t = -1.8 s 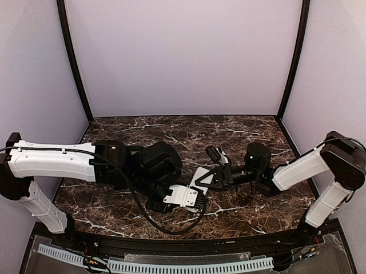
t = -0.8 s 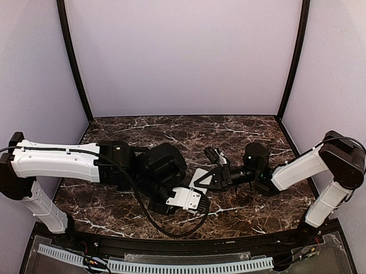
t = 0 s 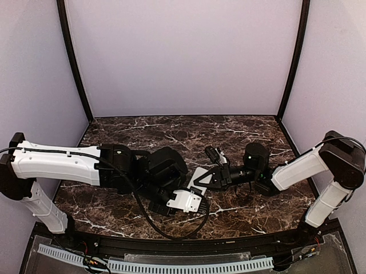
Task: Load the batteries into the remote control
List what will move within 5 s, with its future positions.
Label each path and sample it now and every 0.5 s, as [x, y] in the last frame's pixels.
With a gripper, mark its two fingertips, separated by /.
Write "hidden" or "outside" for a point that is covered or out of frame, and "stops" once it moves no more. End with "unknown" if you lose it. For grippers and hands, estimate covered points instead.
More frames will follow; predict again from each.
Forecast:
white remote control: [196, 190] [195, 188] [197, 189] [198, 183] [201, 176] [202, 176] [202, 177] [204, 176] [205, 177] stops
dark blue battery: hidden hidden hidden [190, 198] [190, 190] [191, 190] [192, 191] [193, 191] [194, 191] stops
left gripper: [191, 208]/[192, 204] [191, 208]/[192, 204] [190, 206]/[192, 202] [179, 195]/[180, 191] [181, 185]/[182, 182] [187, 183]/[188, 179] [188, 185]/[189, 181] [189, 185]/[190, 182] [189, 186]/[190, 183] stops
right gripper: [194, 182]/[198, 186] [193, 181]/[197, 184] [193, 182]/[197, 185] [197, 175]/[201, 179] [201, 168]/[205, 172] [202, 169]/[206, 173] [202, 170]/[206, 174] stops

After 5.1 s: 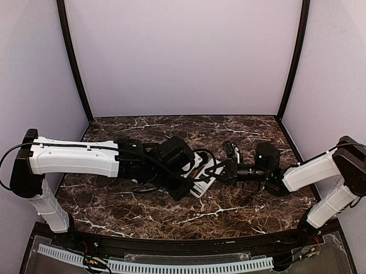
white remote control: [207, 178] [208, 176] [209, 173] [210, 172] [210, 172] [219, 166] [235, 163] [244, 166] stops
dark blue battery: [197, 192] [197, 190] [198, 188] [199, 188] [200, 187] [207, 181] [223, 175] [232, 177] stops
left gripper: [192, 188]/[193, 186] [190, 190]/[192, 187] [195, 191]/[197, 187] [199, 191]/[201, 188] [200, 190]/[201, 187] [193, 182]/[197, 178] [188, 171]/[194, 165] [193, 179]/[199, 172] [195, 178]/[199, 174] [184, 183]/[189, 178] [159, 190]/[168, 185]
right gripper: [205, 171]/[209, 175] [207, 169]/[211, 173] [208, 167]/[212, 171] [209, 166]/[213, 170] [209, 165]/[213, 169] [219, 160]/[223, 164] [236, 156]/[239, 160] [244, 159]/[248, 163] stops

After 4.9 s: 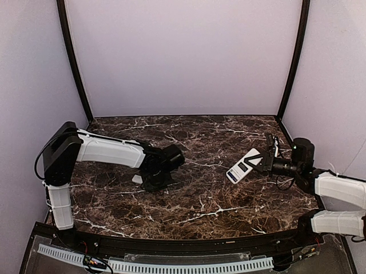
white remote control: [244, 166] [244, 166] [244, 163] [241, 160] [238, 162] [237, 162] [237, 162] [236, 162] [229, 166] [214, 177] [208, 182]
dark blue battery: [232, 178] [232, 177] [231, 174] [228, 171] [225, 173] [224, 173] [224, 173] [224, 173] [218, 179] [205, 192] [199, 197]
orange battery: hidden hidden [165, 188] [164, 187] [164, 187] hidden hidden hidden hidden [202, 171] hidden
left gripper: [159, 190]/[168, 185] [159, 190]/[171, 185] [160, 181]/[175, 175] [165, 174]/[173, 165] [159, 190]/[166, 184] [162, 193]/[166, 187] [162, 190]/[166, 186] [163, 186]/[167, 183] [172, 162]/[174, 159] [201, 176]/[202, 172] [205, 190]/[206, 186]
right gripper: [244, 160]/[248, 164] [244, 159]/[248, 163] [244, 157]/[248, 161] [242, 154]/[245, 158] [238, 155]/[241, 159] [237, 156]/[241, 160] [237, 156]/[240, 160] [236, 156]/[240, 160] [229, 160]/[233, 164] [213, 170]/[217, 173] [207, 174]/[211, 177]

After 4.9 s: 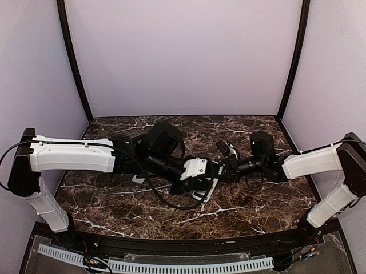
white remote control: [208, 182] [206, 183] [206, 183] [206, 182] [206, 181] [202, 179] [197, 178] [195, 181] stops
dark blue battery: [199, 197] [198, 199] [199, 199] [199, 198] [199, 197] [194, 193] [188, 192] [186, 195] stops
orange battery: hidden hidden hidden [201, 194] [200, 193] [196, 190] [190, 189] [187, 192] stops
left gripper: [205, 189]/[206, 185] [204, 194]/[205, 190] [202, 196]/[203, 192] [201, 197]/[202, 193] [198, 194]/[199, 191] [188, 186]/[190, 182] [181, 184]/[183, 180] [185, 192]/[186, 189] [187, 196]/[188, 191] stops
right gripper: [208, 174]/[212, 177] [205, 175]/[209, 178] [205, 175]/[209, 178] [204, 175]/[208, 178] [203, 174]/[207, 177] [200, 171]/[205, 175] [196, 171]/[200, 175] [193, 174]/[197, 178] stops

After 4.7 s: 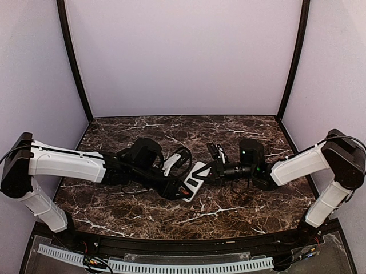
white remote control: [194, 182] [195, 182] [196, 181] [199, 178] [205, 174] [207, 175] stops
dark blue battery: [185, 196] [186, 196] [186, 196] [190, 193] [195, 188] [197, 188] [198, 188] [198, 188] [198, 188] [197, 188] hidden
orange battery: [185, 192] [186, 192] [187, 193] [192, 190] [197, 184] [199, 185] [200, 184] [201, 185] [200, 185] [200, 185] hidden
small white battery cover: hidden hidden [138, 179] [138, 179] [138, 179] hidden hidden hidden hidden [176, 176] hidden
left gripper: [187, 196]/[188, 191] [188, 197]/[189, 192] [188, 196]/[189, 191] [179, 189]/[181, 186] [146, 182]/[152, 175] [139, 190]/[145, 182] [139, 189]/[144, 181] [145, 185]/[150, 179] [161, 184]/[165, 178] [176, 184]/[179, 178] [185, 189]/[188, 183]
right gripper: [192, 174]/[196, 178] [192, 174]/[196, 178] [193, 174]/[197, 178] [197, 170]/[201, 174] [204, 167]/[208, 171] [206, 168]/[210, 172] stops

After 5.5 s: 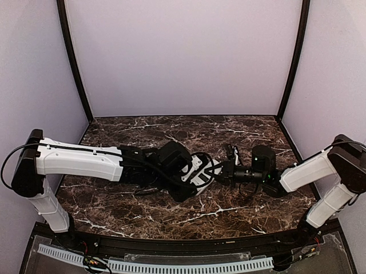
white remote control: [206, 178] [207, 178] [207, 179] [207, 178] [207, 177] [209, 179] [212, 181] [213, 180] [212, 183] [212, 189] [210, 193]
left gripper: [194, 194]/[197, 188] [196, 194]/[199, 189] [196, 194]/[199, 188] [197, 194]/[199, 188] [196, 196]/[200, 189] [198, 198]/[203, 192] [204, 202]/[212, 196] [204, 200]/[213, 195] [199, 199]/[209, 195] [198, 200]/[207, 197] [197, 201]/[207, 200]
right gripper: [205, 171]/[209, 175] [207, 171]/[211, 175] [207, 171]/[211, 175] [208, 172]/[212, 176] [208, 170]/[212, 174] [211, 172]/[214, 177] [213, 175]/[217, 180] [216, 176]/[218, 182] [223, 173]/[226, 180] [234, 171]/[236, 177] [236, 178]/[238, 184]

